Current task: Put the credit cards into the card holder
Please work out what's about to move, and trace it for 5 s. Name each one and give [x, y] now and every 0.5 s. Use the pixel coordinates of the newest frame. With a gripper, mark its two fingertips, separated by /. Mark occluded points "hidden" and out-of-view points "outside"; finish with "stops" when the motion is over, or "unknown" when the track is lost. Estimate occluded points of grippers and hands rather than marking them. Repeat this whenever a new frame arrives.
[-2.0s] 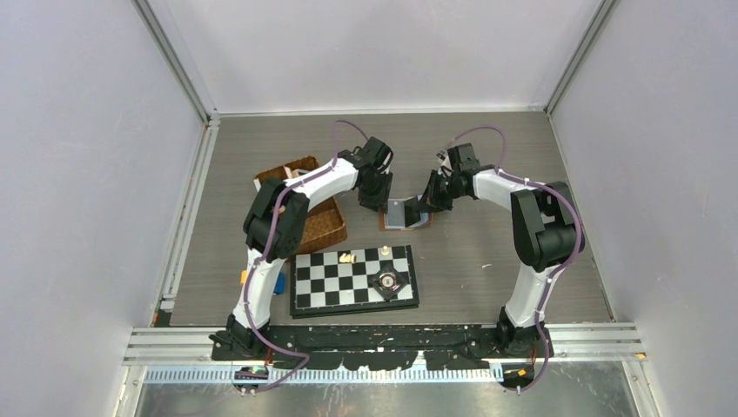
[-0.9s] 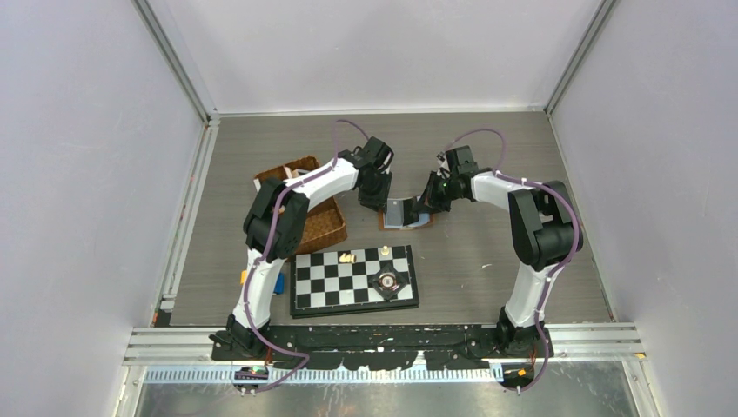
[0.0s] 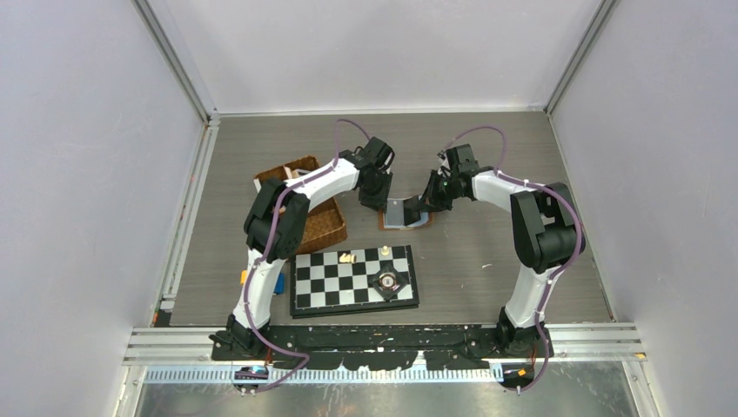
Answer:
dark credit card: [412, 210] [411, 211] [409, 211] [406, 210] [400, 209] [403, 213] [405, 215] [404, 215] [400, 213] stops
robot's left gripper: [378, 209]/[384, 210] [378, 209]/[384, 209] [377, 208]/[384, 209] [377, 208]/[382, 208] [375, 206]/[379, 207] [375, 209]/[381, 210] [380, 207]/[385, 208] [381, 214]/[382, 214] [382, 214]/[383, 215] [382, 214]/[383, 214] [370, 189]/[386, 190]
robot's right gripper: [417, 210]/[417, 210] [414, 211]/[414, 211] [411, 213]/[411, 213] [406, 211]/[406, 211] [402, 208]/[404, 210] [406, 210]/[415, 214] [411, 216]/[417, 218] [412, 216]/[414, 217] [407, 214]/[408, 215] [405, 214]/[407, 214] [406, 199]/[417, 204]

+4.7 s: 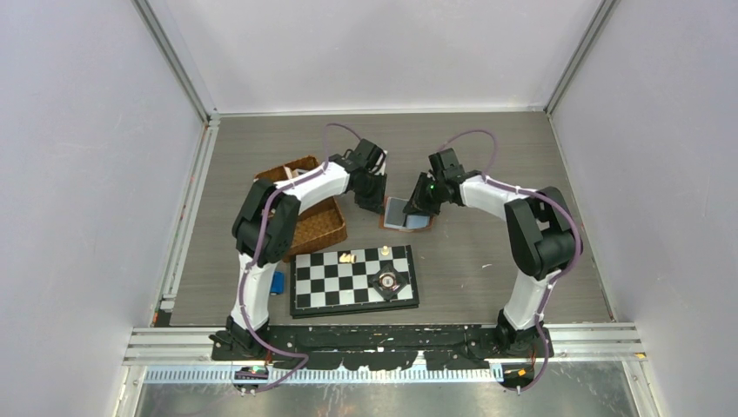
robot's left gripper: [379, 211]/[384, 211] [346, 171]/[368, 172] [258, 178]/[284, 173] [236, 194]/[264, 189] [236, 198]/[262, 192] [234, 195]/[256, 190] [239, 192]/[251, 190] [247, 193]/[253, 191] [247, 192]/[255, 190] [254, 195]/[260, 193] [252, 196]/[259, 193]
robot's right gripper: [405, 211]/[408, 212] [416, 192]/[432, 198] [429, 196]/[446, 202] [435, 197]/[452, 204] stops

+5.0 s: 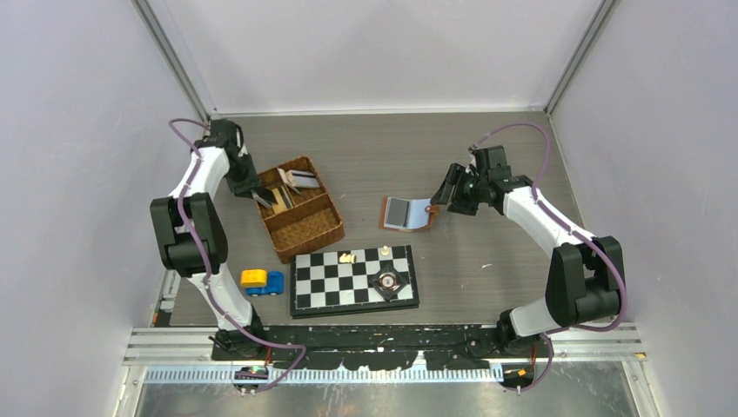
black credit card: [263, 196] [260, 198] [257, 202] [291, 201] [331, 201] [366, 209] [375, 215] [372, 204] [368, 191] [366, 189] [372, 190]
robot's left gripper: [252, 196]/[259, 193] [248, 195]/[255, 192] [249, 193]/[251, 192] [252, 191]/[252, 191] [288, 172]/[289, 172] [361, 206]/[361, 207] [364, 208]/[369, 215] [372, 205]/[374, 207] [371, 199]/[371, 200] [359, 199]/[359, 199] [361, 201]/[362, 201]
robot's right gripper: [433, 201]/[449, 208] [432, 201]/[448, 208] [432, 201]/[447, 208] [432, 201]/[448, 208] [430, 191]/[444, 197] [389, 206]/[398, 206] [381, 212]/[381, 212] [382, 189]/[382, 189] [392, 186]/[405, 187] [423, 206]/[443, 212] [421, 212]/[436, 215]

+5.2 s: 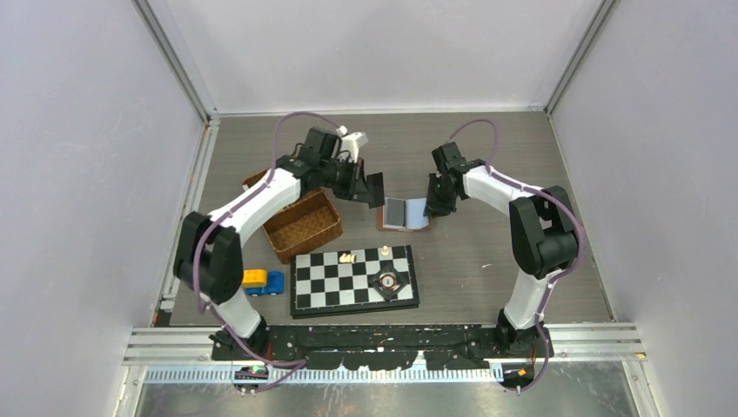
black credit card: [375, 190] [387, 193] [397, 196] [398, 200] stops
robot's left gripper: [373, 201]/[373, 201] [390, 211]/[390, 211] [397, 204]/[398, 204] stops

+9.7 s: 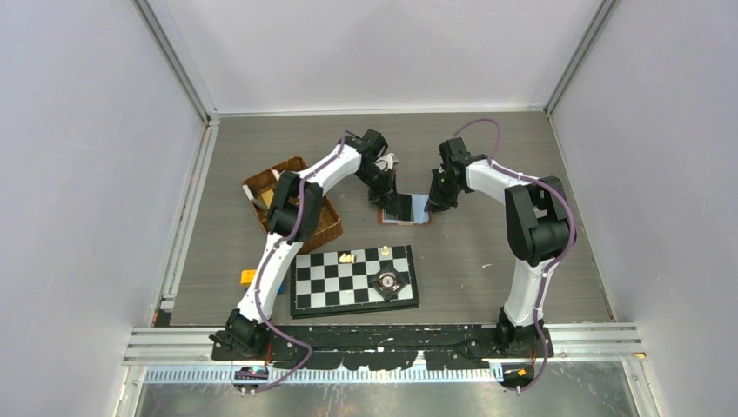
black credit card: [402, 207] [402, 207] [401, 207] [399, 208] [397, 208] [396, 210] [382, 222] [376, 228] stops
robot's left gripper: [401, 215]/[401, 215] [399, 215]/[400, 215] [396, 215]/[397, 215] [391, 217]/[393, 216] [391, 217]/[393, 216] [394, 215]/[395, 214] [388, 194]/[389, 194] [370, 204]/[378, 204] [371, 217]/[382, 215] [368, 230]/[378, 228] [370, 233]/[375, 232]
robot's right gripper: [427, 210]/[429, 211] [427, 210]/[429, 211] [427, 210]/[429, 211] [427, 210]/[430, 211] [428, 210]/[430, 211] [429, 208]/[432, 209] [417, 186]/[419, 186] [412, 196]/[432, 196] [406, 186]/[420, 187] [385, 214]/[396, 216] [384, 222]/[392, 224]

